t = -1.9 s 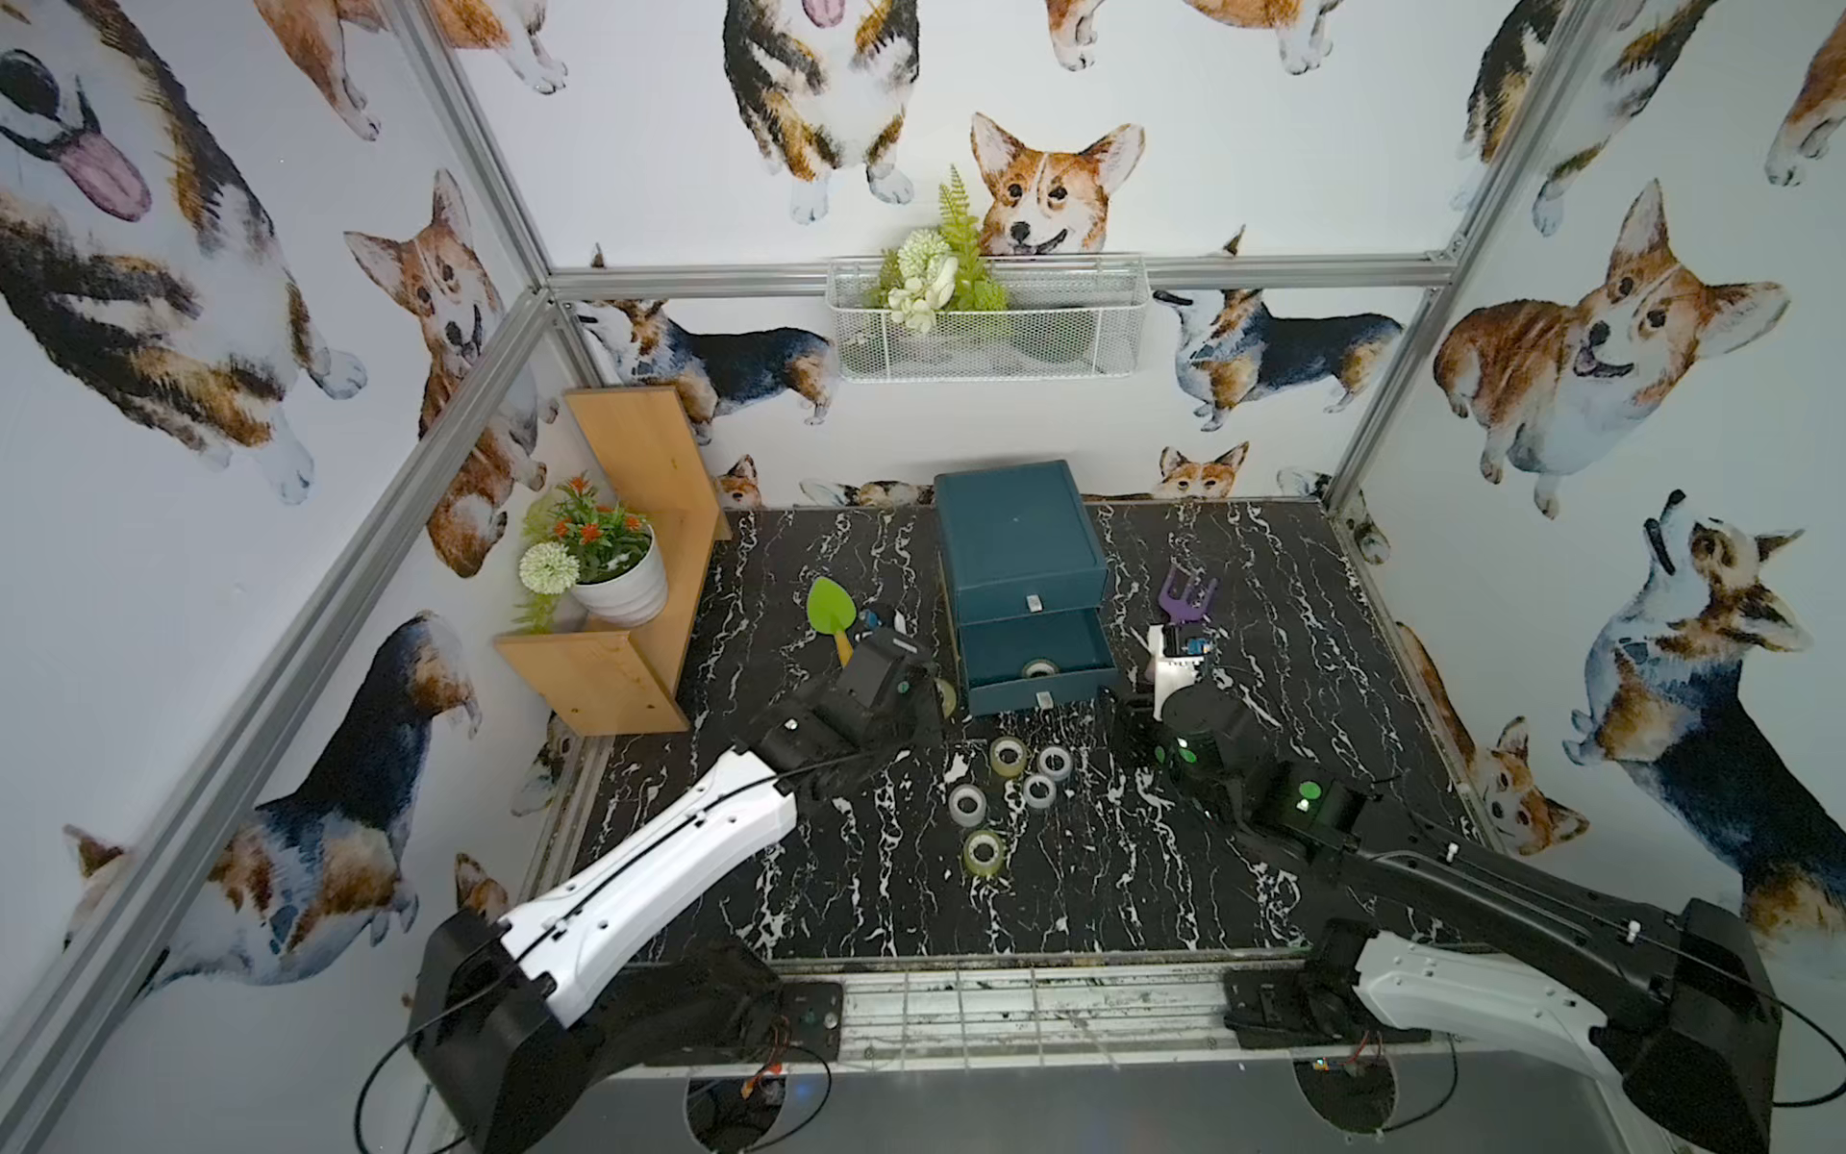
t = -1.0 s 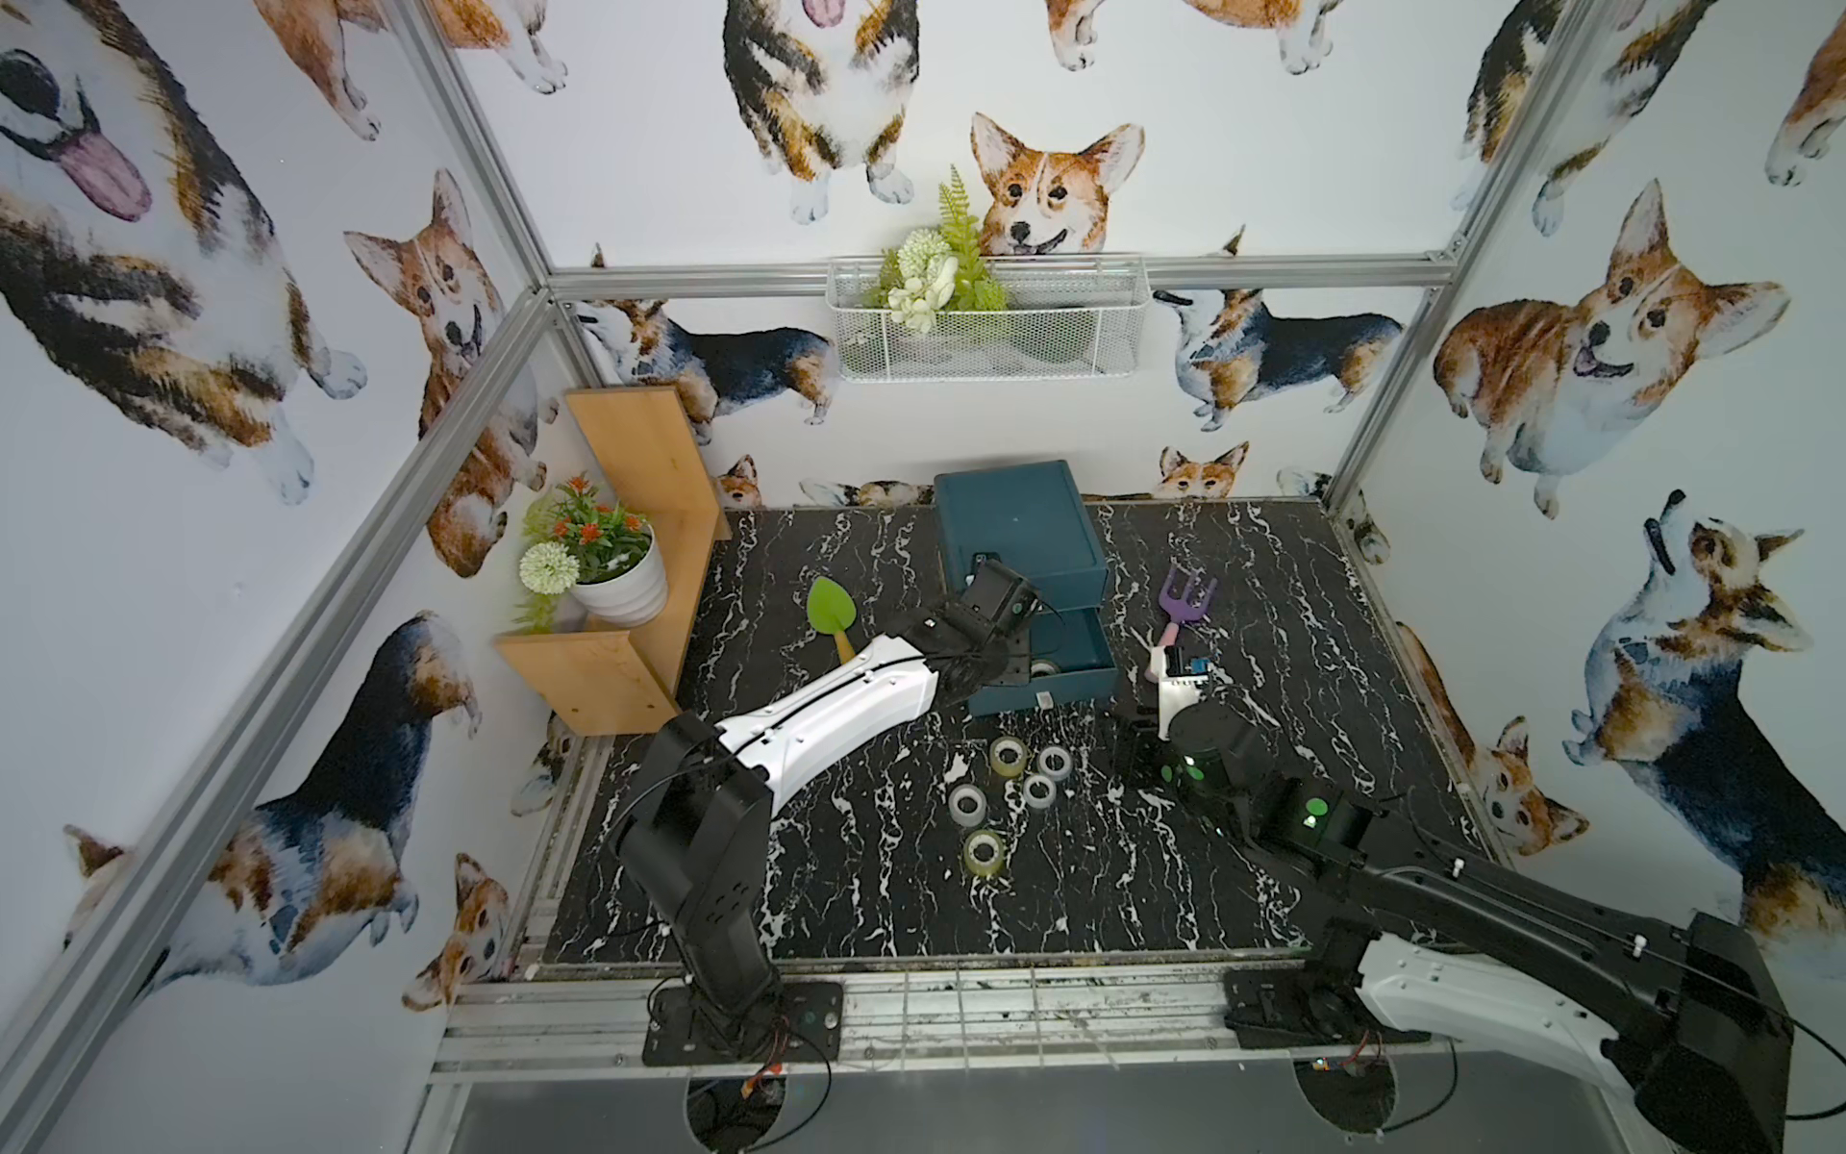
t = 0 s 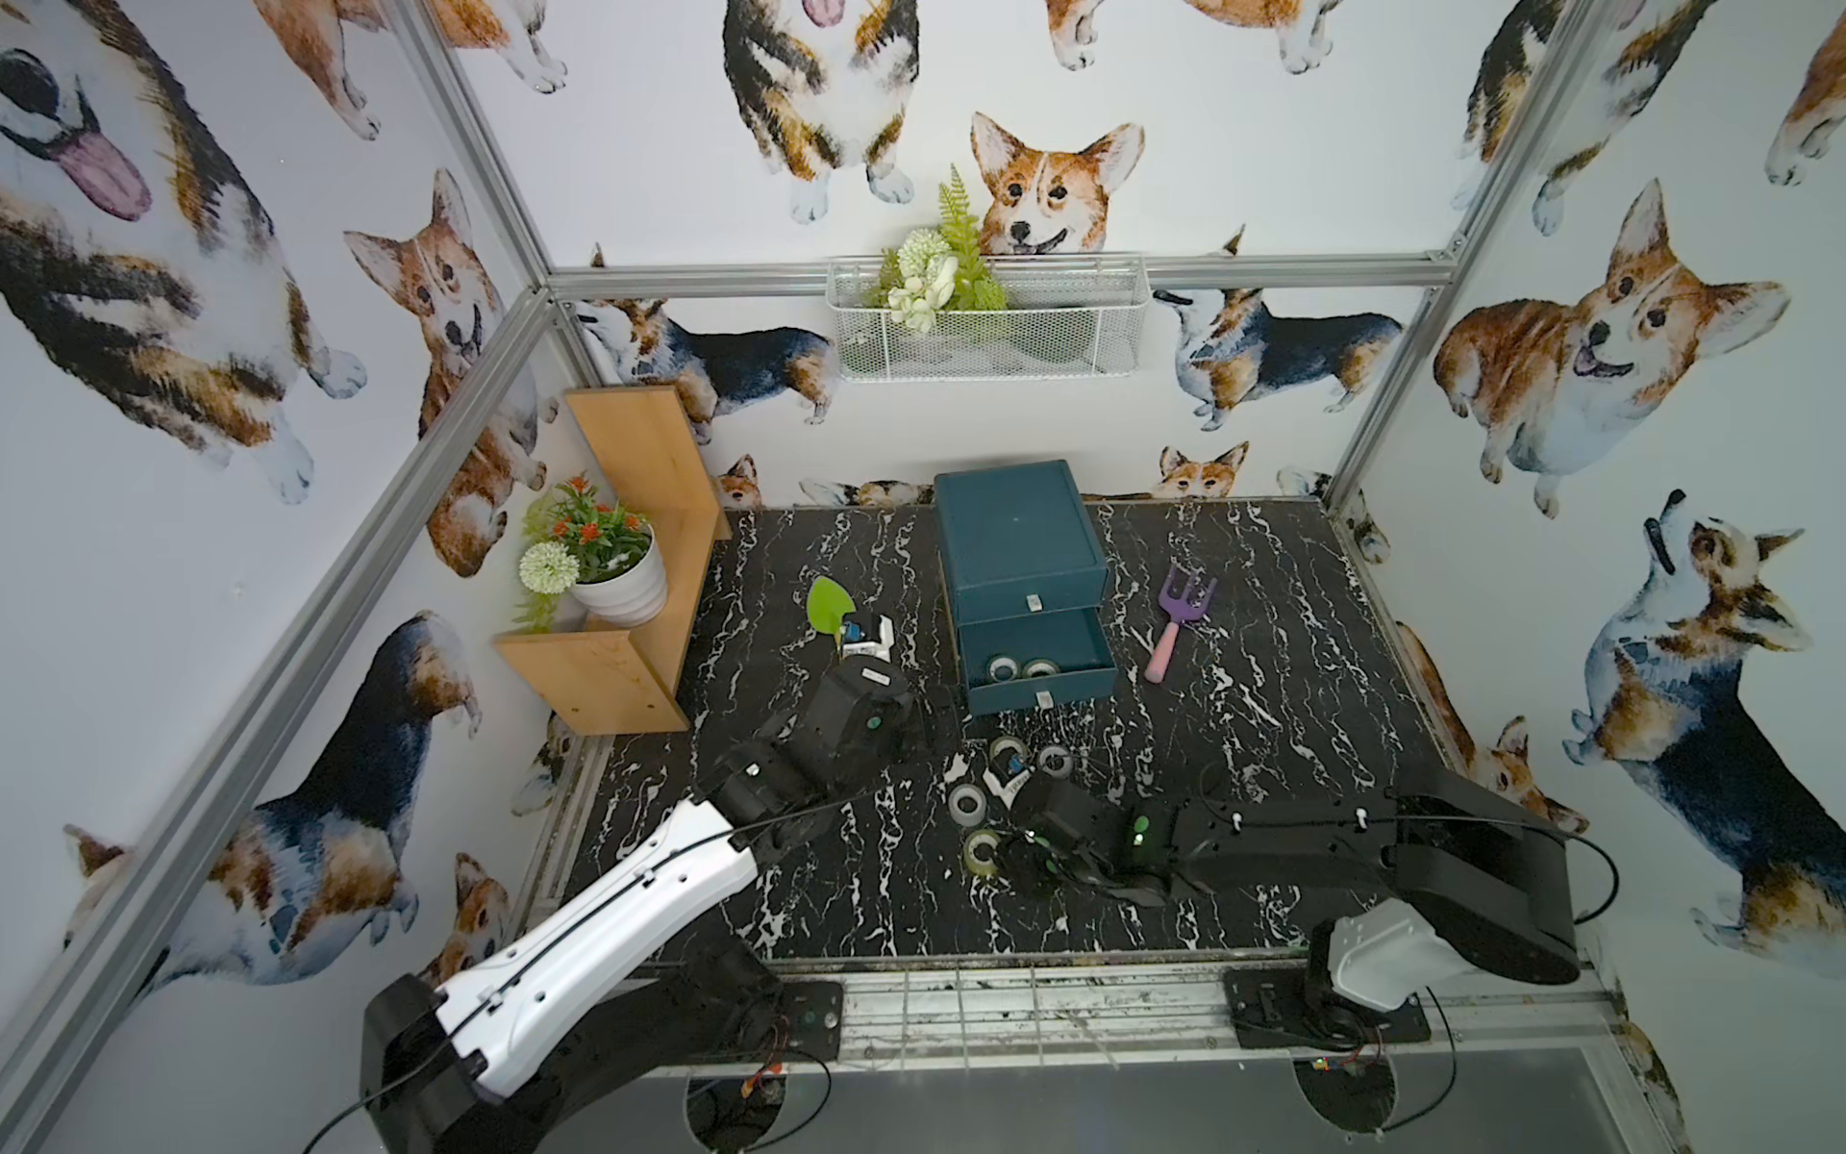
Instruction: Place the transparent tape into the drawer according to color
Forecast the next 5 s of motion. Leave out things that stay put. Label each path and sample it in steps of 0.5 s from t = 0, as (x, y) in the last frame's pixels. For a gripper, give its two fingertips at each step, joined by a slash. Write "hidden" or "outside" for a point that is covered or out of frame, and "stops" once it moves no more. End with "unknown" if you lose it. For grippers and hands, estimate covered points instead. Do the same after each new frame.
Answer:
yellow tape roll: (984, 851) (982, 851) (981, 832) (1031, 679) (1044, 657) (1049, 657) (1055, 653) stops
left gripper: (926, 701)/(932, 756) (924, 714)/(930, 767) (927, 723)/(933, 775) (924, 745)/(930, 797) (944, 757)/(938, 811) (967, 752)/(963, 804) (990, 744)/(992, 793) (1012, 736)/(1021, 782) (992, 750)/(998, 802) stops
right gripper: (1001, 874)/(987, 831) (990, 872)/(979, 833) (987, 850)/(977, 815) (1038, 699)/(1031, 662) (1052, 677)/(1046, 638) (1076, 708)/(1073, 664) (1105, 742)/(1104, 692) (1134, 776)/(1136, 721) (1136, 762)/(1139, 710) (1145, 759)/(1148, 707) (1135, 800)/(1137, 747)

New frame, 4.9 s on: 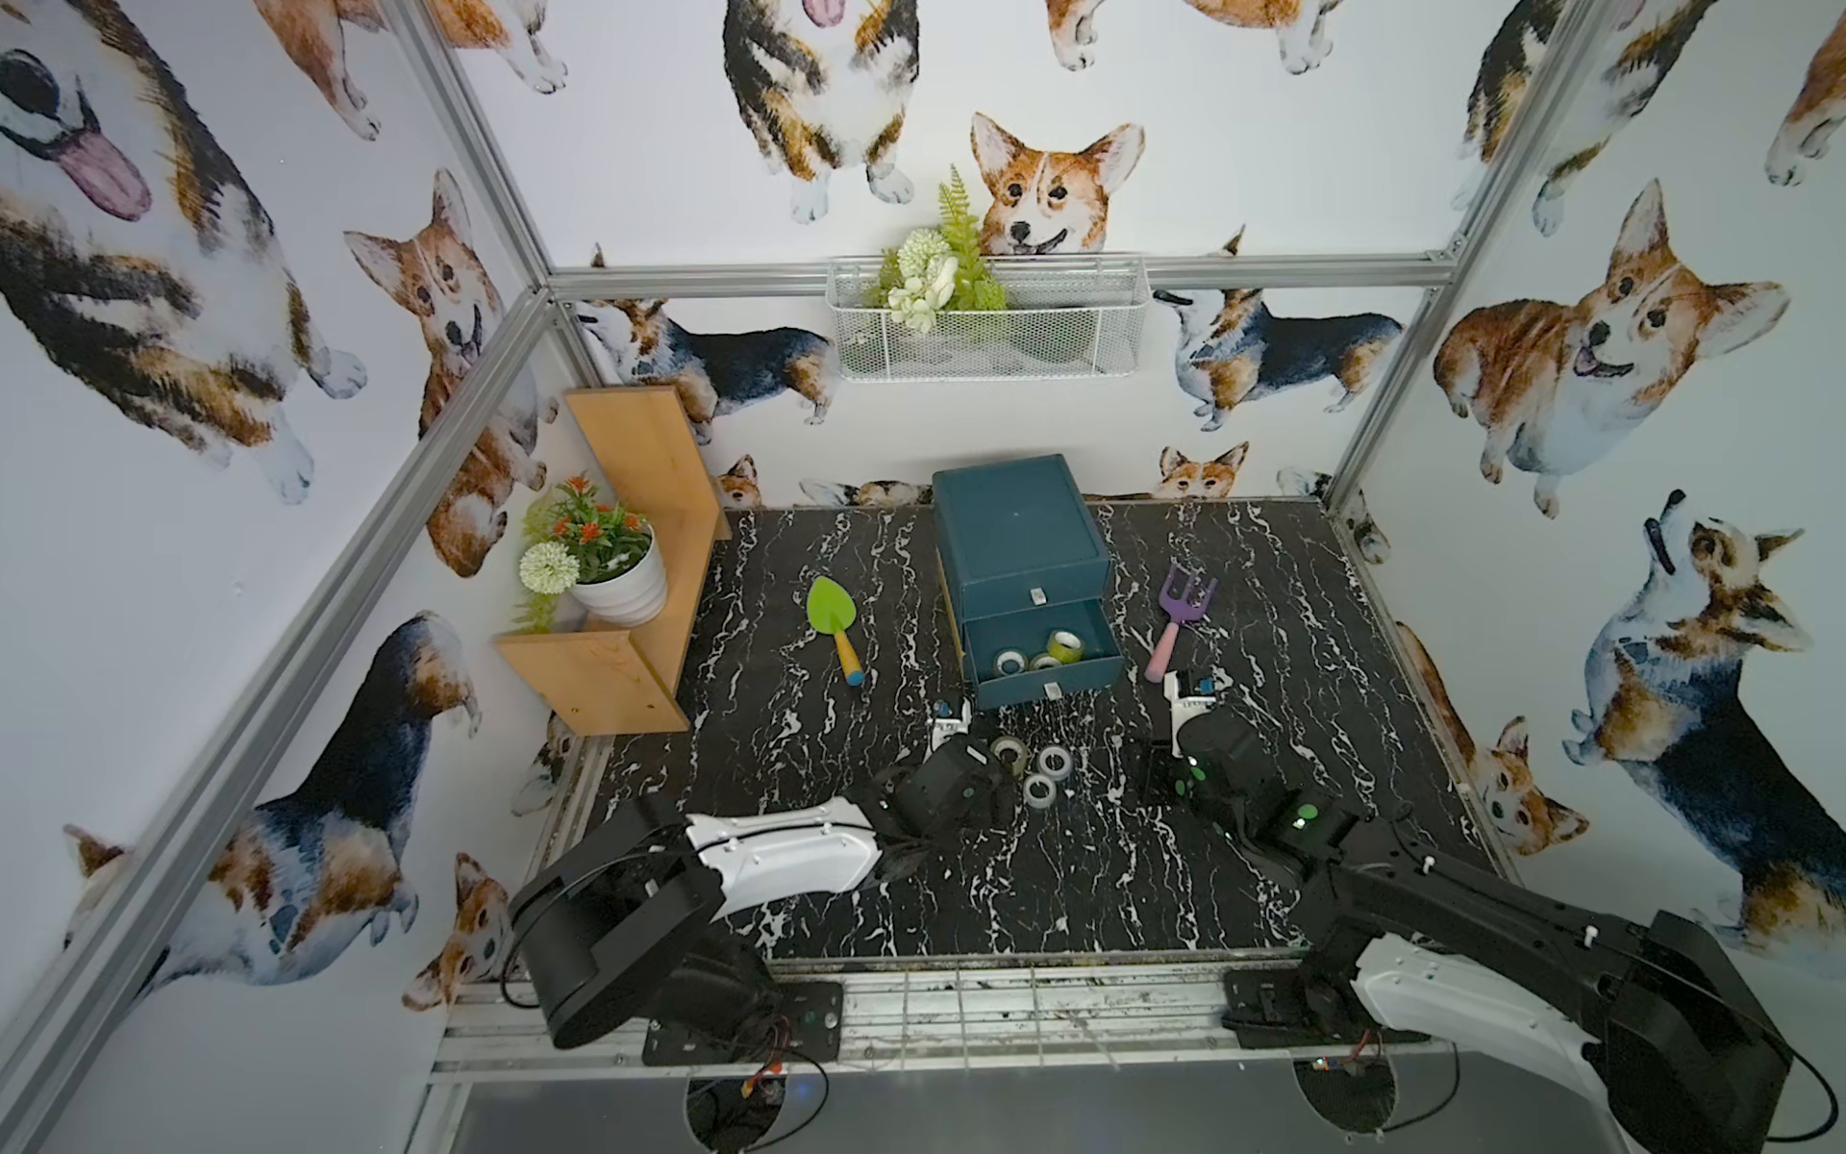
yellow tape roll: (1007, 756) (1007, 756) hidden hidden hidden hidden (978, 681) hidden hidden hidden (1008, 650)
left gripper: (998, 759)/(1004, 811) (1007, 744)/(1015, 796) (1007, 747)/(1010, 785) (987, 747)/(989, 785) (977, 744)/(980, 781) (963, 737)/(966, 775) (969, 691)/(970, 729) (1009, 645)/(1009, 682) (1027, 626)/(1028, 671) (1011, 601)/(1014, 654) (970, 554)/(974, 600)
right gripper: (1136, 799)/(1139, 747) (1128, 802)/(1128, 747) (1134, 796)/(1134, 741) (1134, 790)/(1134, 736) (1135, 790)/(1135, 736) (1136, 789)/(1136, 734) (1138, 786)/(1138, 731) (1139, 786)/(1141, 732) (1128, 785)/(1129, 731) (1110, 773)/(1110, 721) (1087, 749)/(1086, 701)

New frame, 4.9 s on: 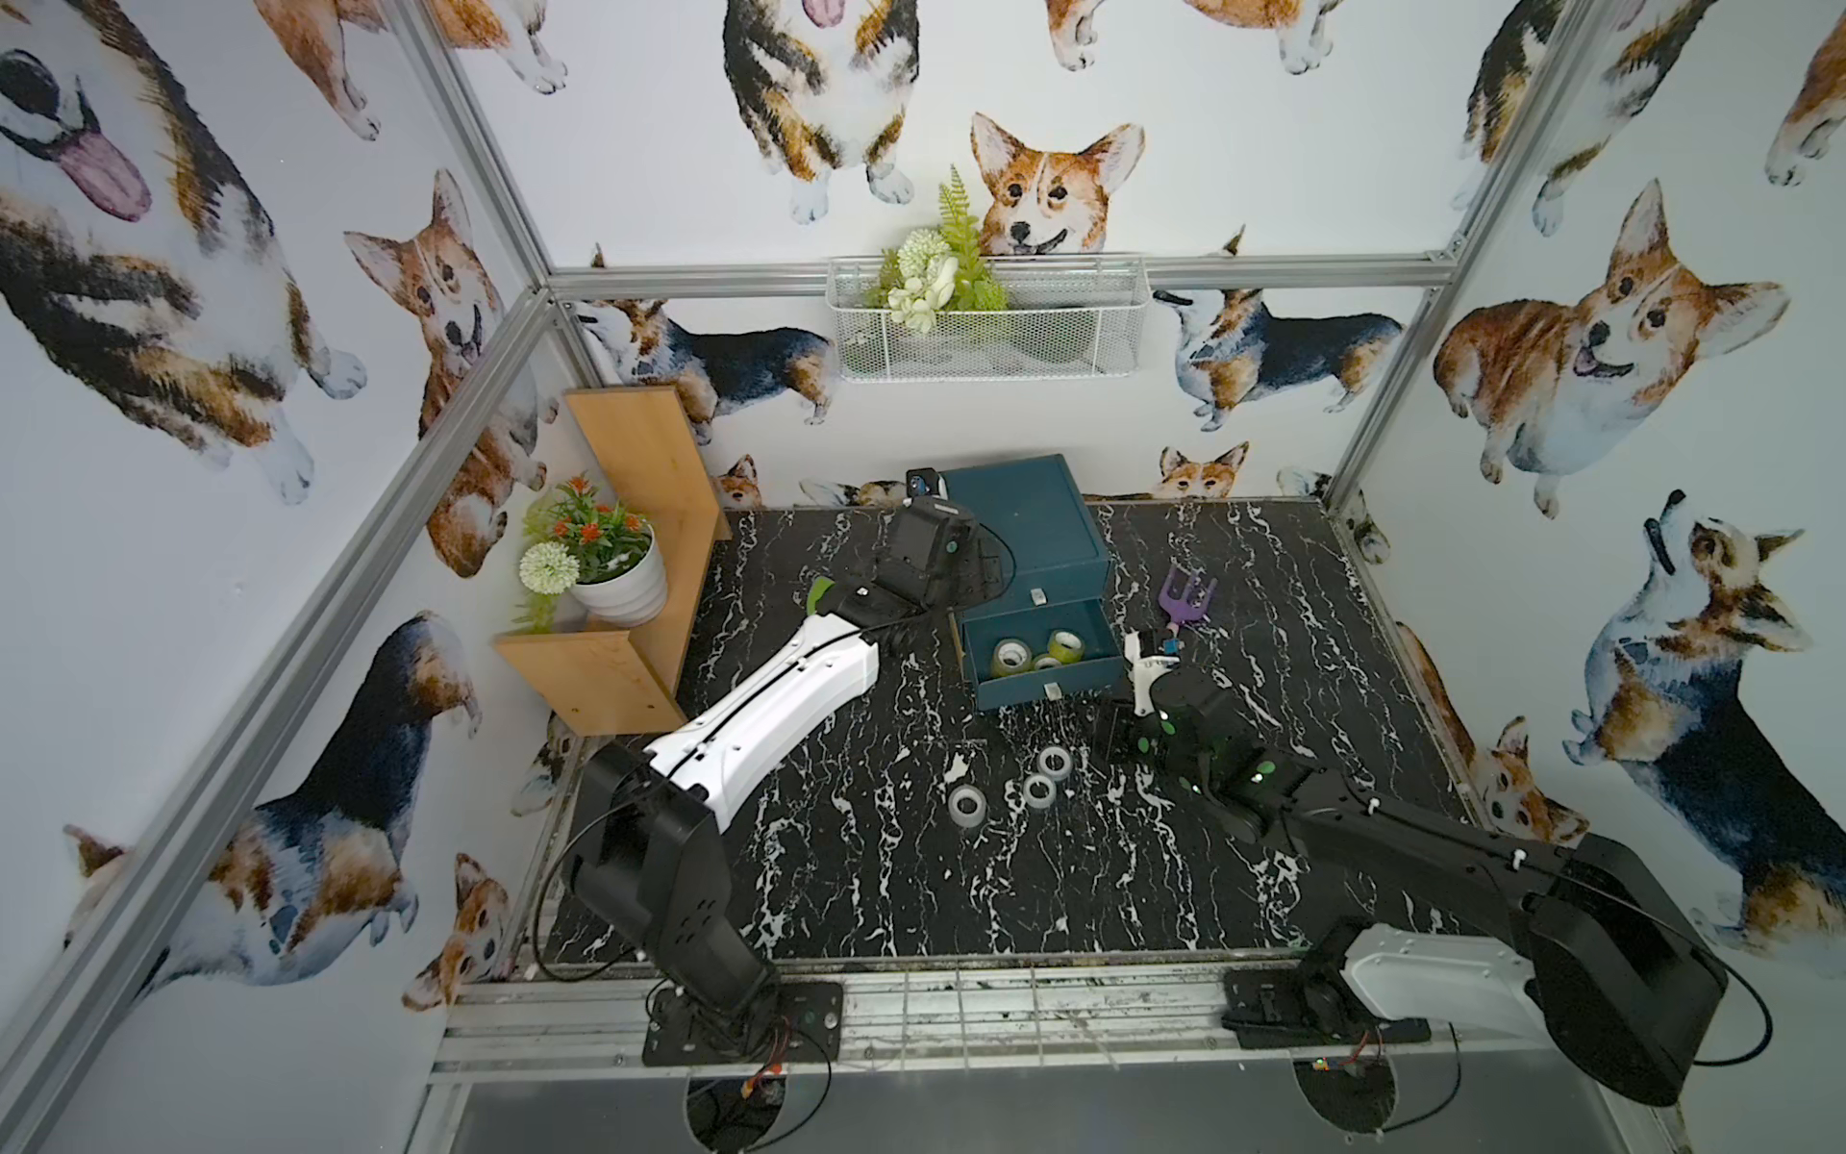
teal drawer: (1041, 649) (1037, 624) (1031, 603) stops
teal drawer: hidden hidden hidden (1023, 627) (1021, 629) (1021, 629) (1021, 629) (1023, 640) (1029, 668) (1033, 688) (1033, 692)
left gripper: (972, 557)/(975, 603) (963, 543)/(968, 589) (957, 544)/(963, 590) (943, 558)/(948, 606) (914, 581)/(918, 635) (903, 591)/(906, 646) stops
right gripper: (1096, 759)/(1096, 710) (1051, 709)/(1046, 664) (1026, 684)/(1021, 642) (1024, 684)/(1018, 646) (1046, 708)/(1033, 675) (1036, 696)/(1027, 671) (1028, 681)/(1026, 665) (1030, 689)/(1030, 674) (1037, 718)/(1037, 704) (1044, 753)/(1043, 731) (1041, 786)/(1040, 748)

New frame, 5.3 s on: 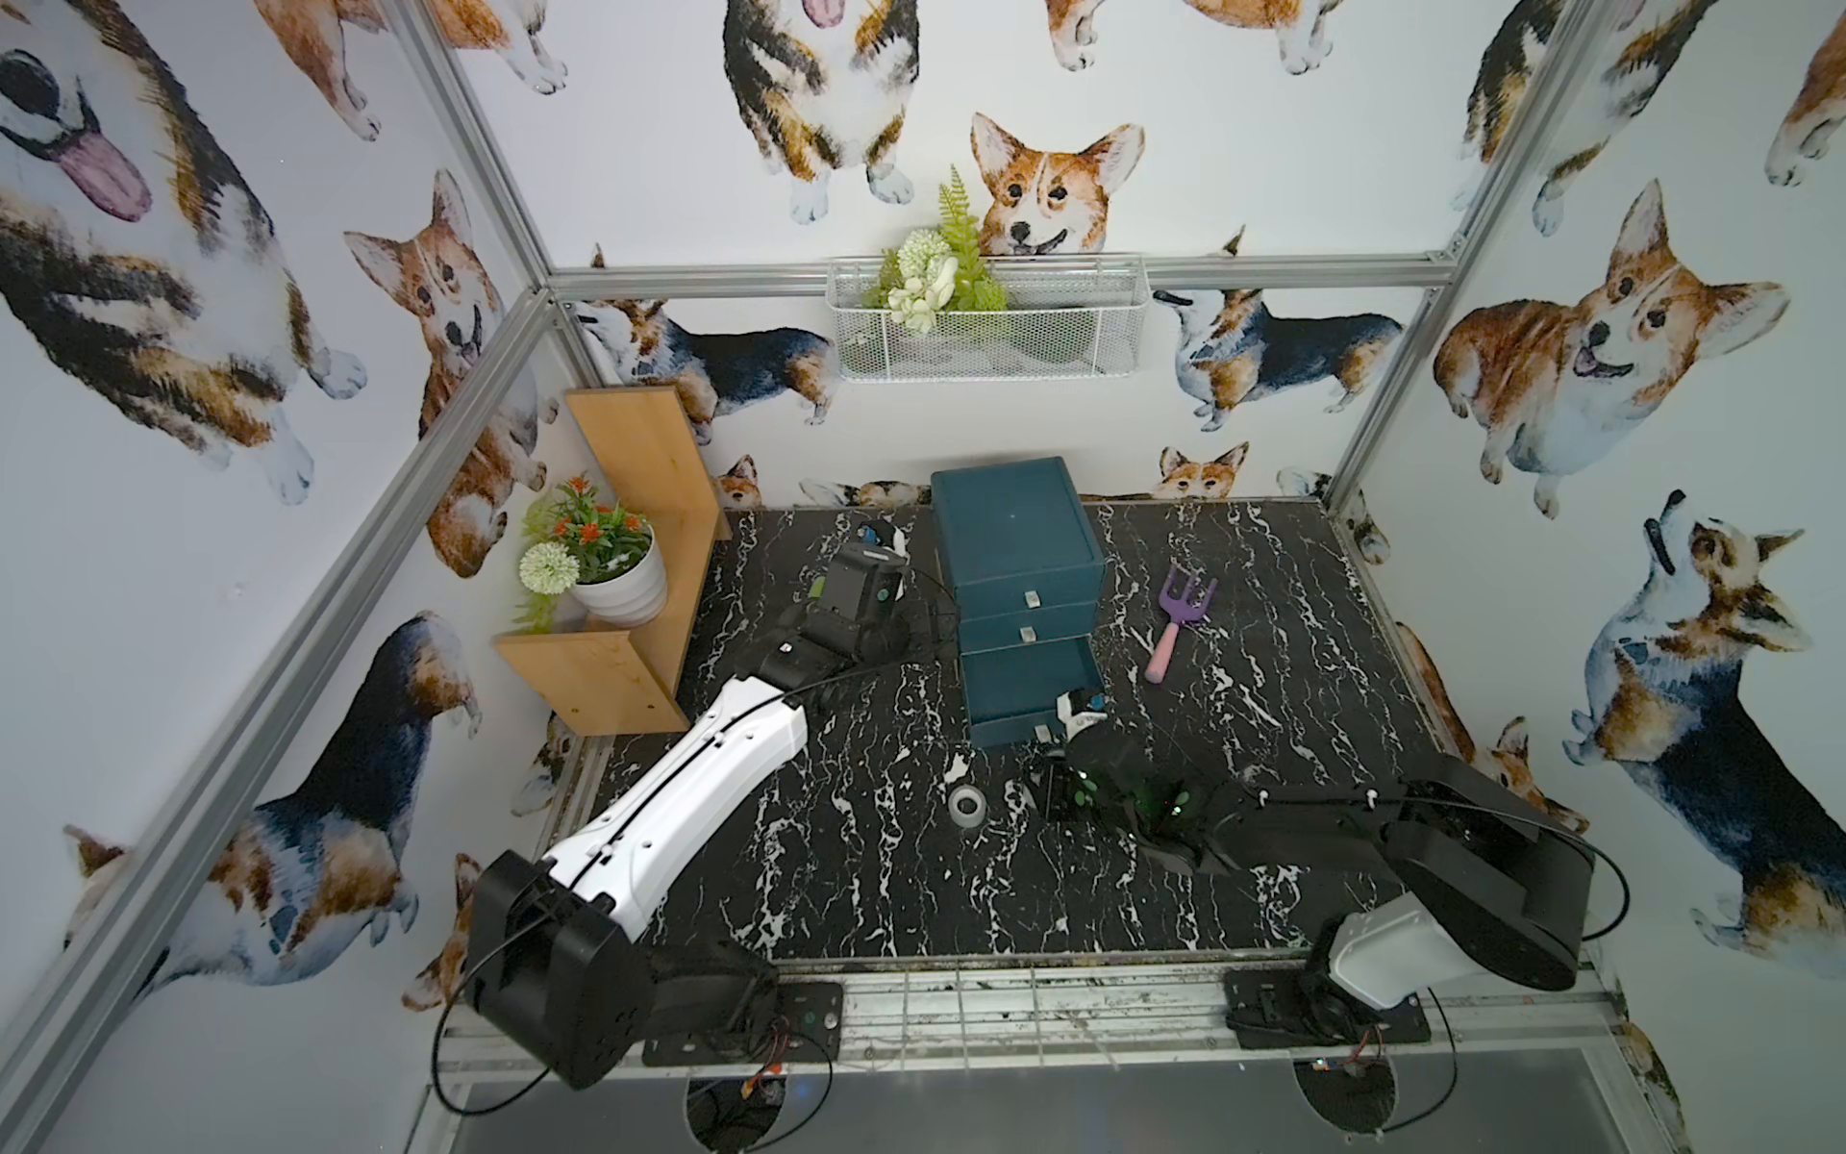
clear tape roll: (1038, 790) hidden hidden hidden hidden hidden (1011, 698) (1010, 698) (1010, 698) (1010, 698) hidden
left gripper: (906, 594)/(909, 649) (909, 594)/(912, 649) (909, 594)/(912, 649) (909, 594)/(912, 649) (919, 597)/(922, 652) (935, 635)/(938, 690) (949, 717)/(950, 771) (961, 780)/(959, 831) (965, 781)/(965, 823) (969, 756)/(969, 793) (1008, 676)/(1008, 711)
right gripper: (1033, 805)/(1033, 759) (1030, 828)/(1027, 779) (1024, 814)/(1030, 773) (1028, 778)/(1030, 745) (1034, 725)/(1031, 695) (1030, 712)/(1026, 674) (1044, 741)/(1037, 691) (1075, 774)/(1068, 722) (1097, 788)/(1094, 736) (1104, 792)/(1101, 740) (1111, 801)/(1111, 749)

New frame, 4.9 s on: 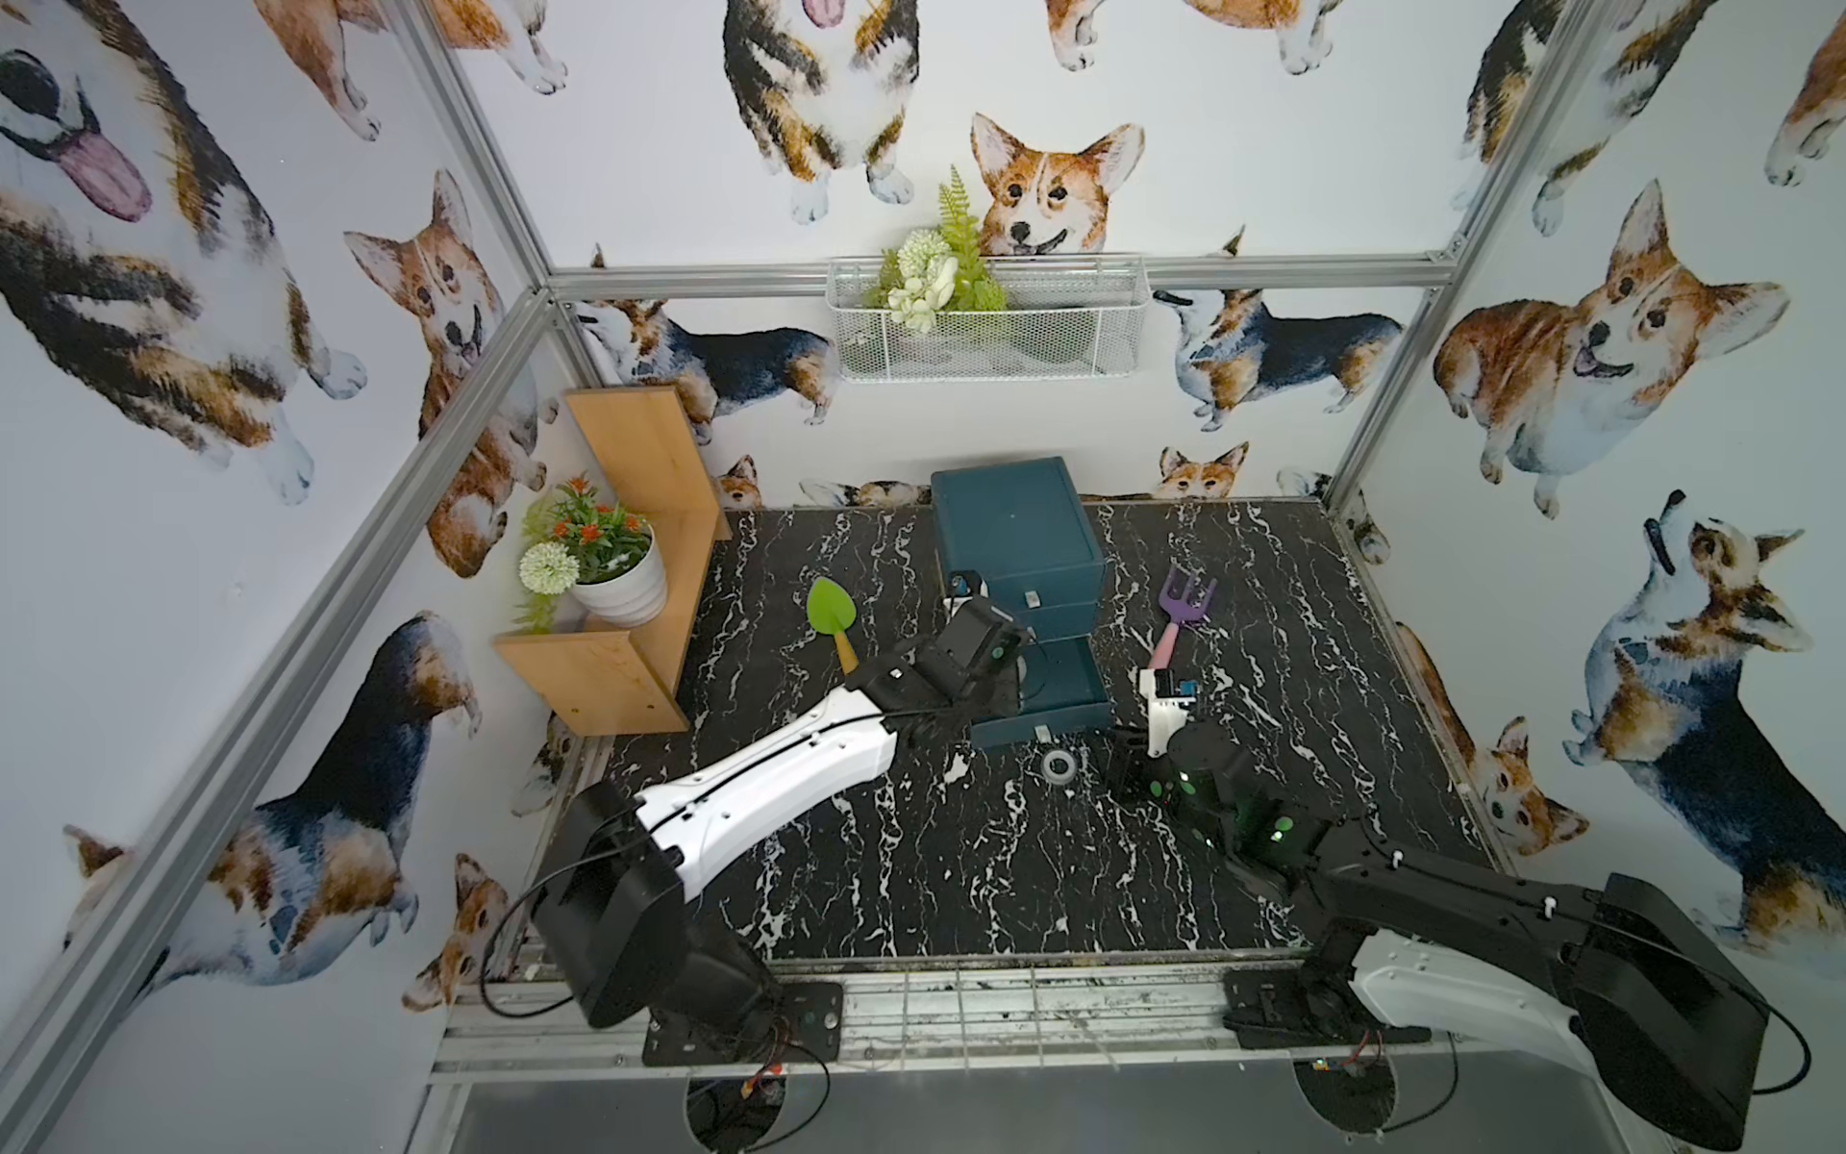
clear tape roll: (1058, 765) (1058, 765) (1058, 765) (1058, 765) (1058, 765) hidden hidden (1021, 793) (1030, 796) hidden hidden
left gripper: (1001, 678)/(1001, 713) (1028, 670)/(1028, 706) (1015, 674)/(1015, 724) (971, 700)/(973, 753) (939, 719)/(942, 774) (937, 720)/(939, 775) stops
right gripper: (1111, 799)/(1111, 747) (1107, 808)/(1106, 757) (1057, 813)/(1050, 766) (1047, 805)/(1042, 761) (1044, 802)/(1040, 760) (1038, 808)/(1031, 769) stops

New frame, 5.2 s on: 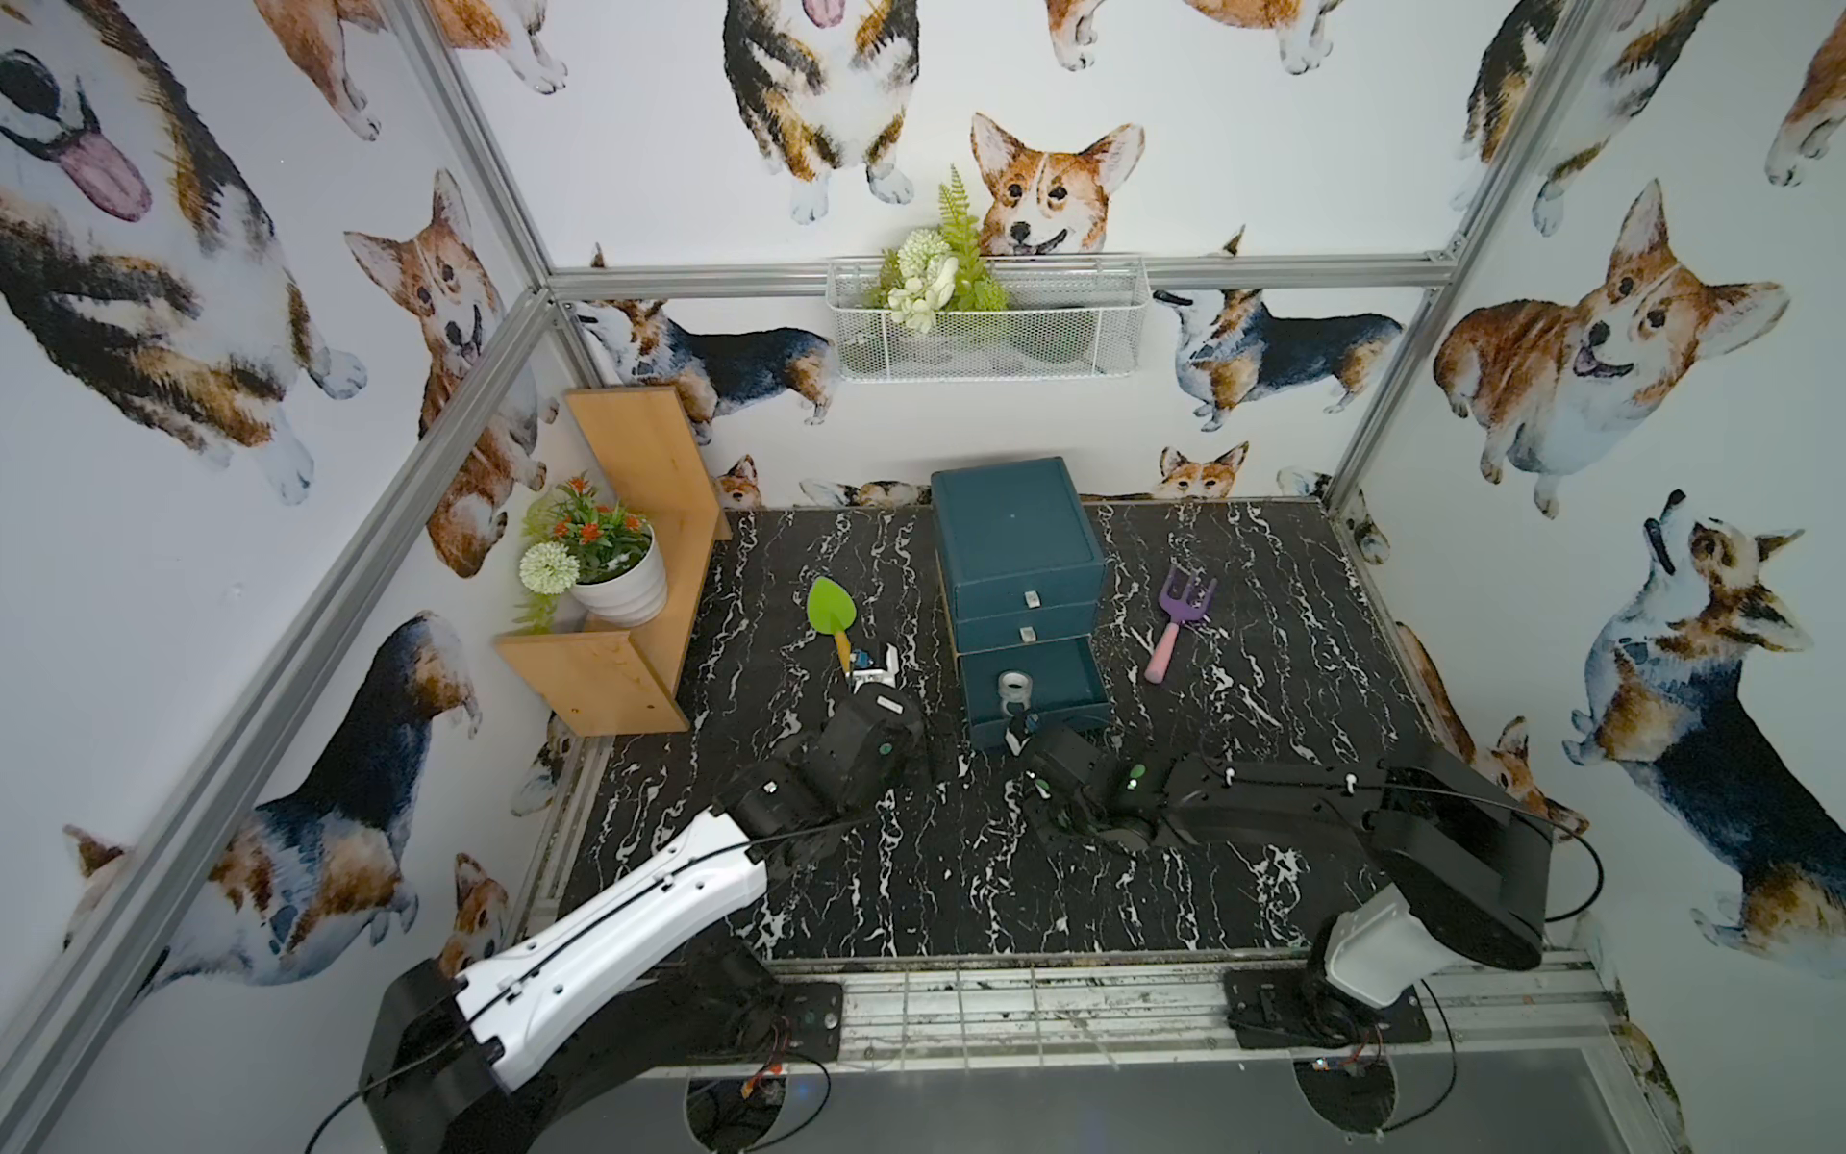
clear tape roll: hidden hidden (1021, 790) (1038, 774) (1113, 757) (1135, 762) (1125, 759) (1125, 748) (1133, 736) (1142, 753) (1141, 753)
right gripper: (1030, 819)/(1024, 782) (1030, 819)/(1024, 785) (1025, 808)/(1020, 776) (1044, 792)/(1035, 760) (1119, 775)/(1110, 743) (1138, 779)/(1129, 747) (1128, 777)/(1120, 745) (1128, 765)/(1119, 734) (1136, 754)/(1127, 722) (1145, 770)/(1136, 739) (1144, 770)/(1135, 739)

